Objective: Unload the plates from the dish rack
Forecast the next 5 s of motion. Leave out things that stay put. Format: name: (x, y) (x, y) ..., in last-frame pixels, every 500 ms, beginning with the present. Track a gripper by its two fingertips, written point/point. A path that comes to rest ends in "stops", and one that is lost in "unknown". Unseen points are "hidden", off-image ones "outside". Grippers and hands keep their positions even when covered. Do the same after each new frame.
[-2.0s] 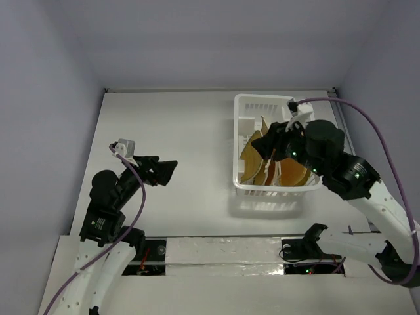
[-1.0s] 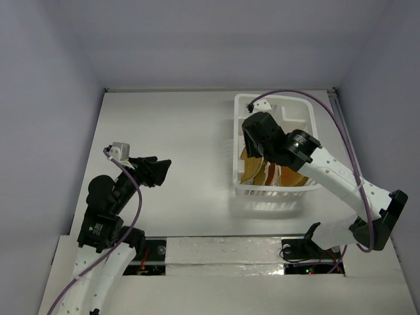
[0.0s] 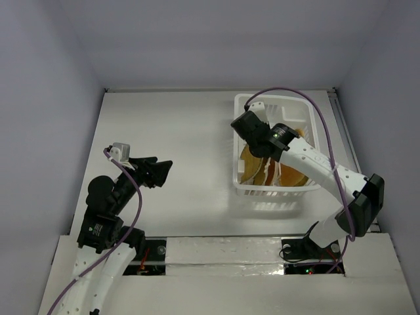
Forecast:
scoop-shaped yellow bamboo plate: (251, 157) (252, 156) (253, 151) (249, 140) (238, 128) (184, 138) (171, 154) (169, 159) stops
left gripper: (157, 158)/(173, 162) (157, 159)/(173, 163) (158, 159)/(174, 163) (158, 159)/(172, 163) (157, 159)/(166, 162) (148, 158)/(151, 160) (147, 158)/(152, 159) (147, 158)/(154, 159) (147, 158)/(155, 159) (148, 158)/(158, 160) (148, 159)/(159, 161)
right gripper: (253, 153)/(264, 151) (256, 150)/(261, 150) (257, 147)/(260, 147) (255, 138)/(259, 138) (250, 129)/(253, 131) (198, 130)/(201, 134) (186, 145)/(188, 148) (187, 154)/(190, 157) (194, 154)/(198, 156) (255, 137)/(262, 138) (260, 162)/(270, 162)

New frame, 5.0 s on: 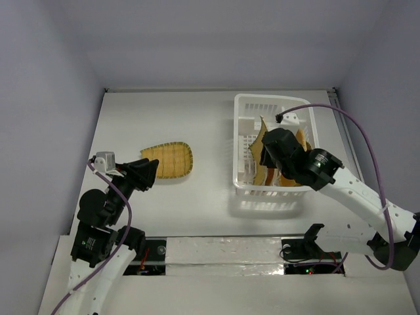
square yellow bamboo plate: (261, 152) (261, 152) (261, 151) (263, 145) (268, 127) (270, 102) (196, 120) (165, 143) (165, 149) (166, 156) (168, 160)
right gripper: (261, 163)/(270, 164) (258, 163)/(267, 164) (263, 162)/(268, 162) (268, 158)/(271, 158) (273, 143)/(277, 144) (283, 116)/(286, 120) (212, 128)/(215, 131) (181, 148)/(184, 152) (179, 155)/(182, 158) (176, 157)/(184, 163) (175, 161)/(188, 167)

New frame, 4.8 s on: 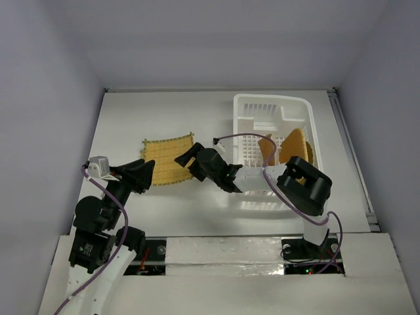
fan-shaped orange woven plate: (269, 159) (269, 159) (269, 159) (269, 159) (269, 159) (269, 159) (268, 159) (270, 160) (273, 145) (227, 114) (202, 131)
right gripper: (175, 160)/(188, 169) (175, 161)/(186, 165) (182, 168)/(193, 170) (204, 156)/(213, 158) (248, 160)/(262, 164) (264, 160)/(274, 161) (265, 159)/(271, 158) (269, 157)/(272, 157) (274, 144)/(277, 144) (249, 112)/(252, 116) (222, 128)/(225, 132)

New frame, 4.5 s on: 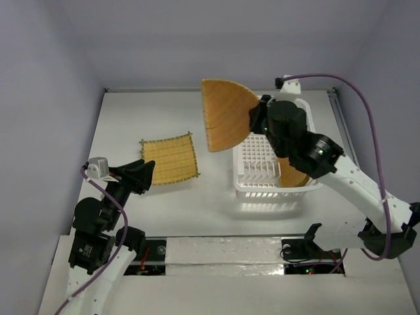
fan-shaped orange woven plate: (227, 114) (202, 131) (178, 148) (162, 160) (168, 159) stops
rounded square orange woven plate: (293, 159) (293, 159) (293, 159) (293, 159) (293, 159) (293, 159) (293, 159) (293, 159) (292, 158) (297, 154) (301, 129)
right gripper: (249, 112)/(252, 116) (223, 127)/(225, 132) (196, 143)/(199, 147) (180, 154)/(183, 157) (179, 156)/(192, 159) (198, 152)/(209, 155) (254, 144)/(266, 149) (289, 148)/(302, 151) (297, 153)/(303, 154) (301, 148)/(305, 149) (307, 135)/(310, 137)

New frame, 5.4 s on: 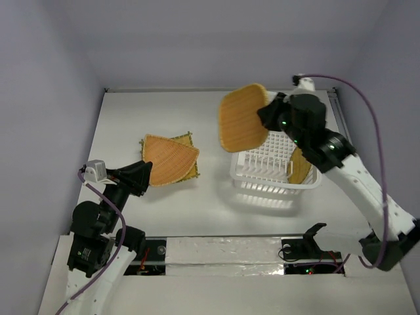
rounded square orange woven plate: (243, 118) (194, 135) (163, 147) (167, 154) (171, 157) (175, 157) stops
right gripper: (257, 112)/(261, 116) (207, 126)/(210, 130) (176, 137)/(179, 139) (178, 143)/(182, 146) (178, 148)/(186, 150) (176, 153)/(190, 154) (175, 157)/(193, 154) (177, 154)/(196, 150) (229, 137)/(244, 139) (288, 145)/(301, 149) (300, 153)/(309, 155)

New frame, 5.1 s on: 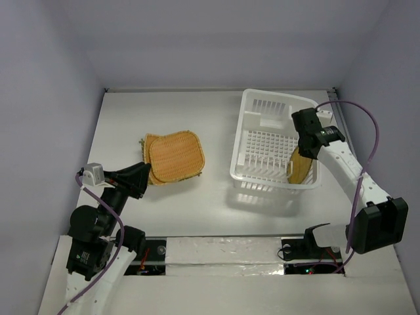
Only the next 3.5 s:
round yellow bamboo plate: (301, 163) (309, 149) (288, 132) (207, 125) (180, 143) (171, 153) stops
left gripper: (144, 163)/(151, 164) (144, 163)/(151, 164) (143, 163)/(151, 164) (142, 161)/(150, 163) (140, 160)/(149, 162) (139, 160)/(150, 160) (133, 158)/(154, 158) (123, 153)/(147, 153)
right gripper: (301, 154)/(309, 156) (309, 146)/(315, 147) (294, 130)/(297, 132) (222, 119)/(225, 122) (191, 134)/(195, 138) (181, 143)/(196, 147) (204, 147)/(210, 150) (303, 131)/(302, 153)

